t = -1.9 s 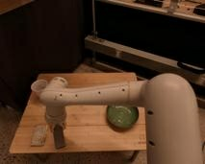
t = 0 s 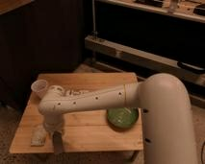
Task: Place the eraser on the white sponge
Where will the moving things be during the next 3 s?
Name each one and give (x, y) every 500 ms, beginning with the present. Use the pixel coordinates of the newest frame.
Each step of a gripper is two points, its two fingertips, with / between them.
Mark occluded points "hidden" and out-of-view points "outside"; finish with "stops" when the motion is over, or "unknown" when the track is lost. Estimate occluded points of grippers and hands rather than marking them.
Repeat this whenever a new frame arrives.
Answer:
dark gray eraser: (58, 143) (56, 142) (49, 140) (44, 138) (38, 135) (37, 135) (36, 136)
robot's right gripper: (54, 137)/(52, 137) (52, 136)/(50, 136) (45, 134)/(43, 134) (40, 132)/(38, 132) (35, 129)/(33, 130) (38, 129)/(28, 131) (43, 129)/(22, 133)

